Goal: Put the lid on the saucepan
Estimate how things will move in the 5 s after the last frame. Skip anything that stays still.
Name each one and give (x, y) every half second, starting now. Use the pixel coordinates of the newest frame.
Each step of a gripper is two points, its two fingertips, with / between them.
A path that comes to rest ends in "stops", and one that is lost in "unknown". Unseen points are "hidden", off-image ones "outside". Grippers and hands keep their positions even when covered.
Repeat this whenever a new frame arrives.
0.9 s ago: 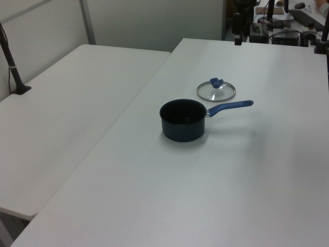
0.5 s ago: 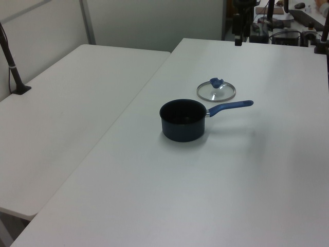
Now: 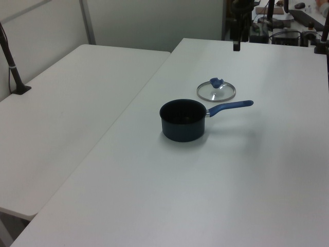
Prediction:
glass lid with blue knob: (216, 91) (216, 91) (216, 91) (216, 90) (216, 90) (216, 90) (216, 90) (216, 90) (214, 87) (205, 80) (190, 86)
gripper: (244, 43)/(236, 52) (227, 53)/(216, 60) (226, 67)/(215, 76) (224, 75)/(215, 84) (224, 75)/(214, 84) (225, 75)/(214, 84) (224, 76)/(214, 85) (223, 81)/(214, 88) (221, 81)/(214, 87) (211, 69)/(203, 74) (194, 79)/(186, 85)

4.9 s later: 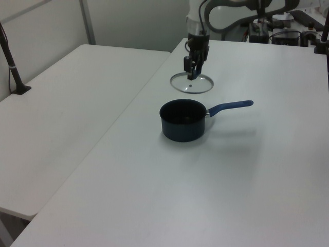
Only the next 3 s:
glass lid with blue knob: (192, 82) (184, 98) (183, 107) (184, 111) stops
gripper: (198, 74)/(190, 80) (189, 89)/(182, 96) (189, 97)/(183, 105) (188, 102)/(182, 110) (190, 98)/(181, 110) (202, 78)/(192, 91) (235, 47)/(227, 58)

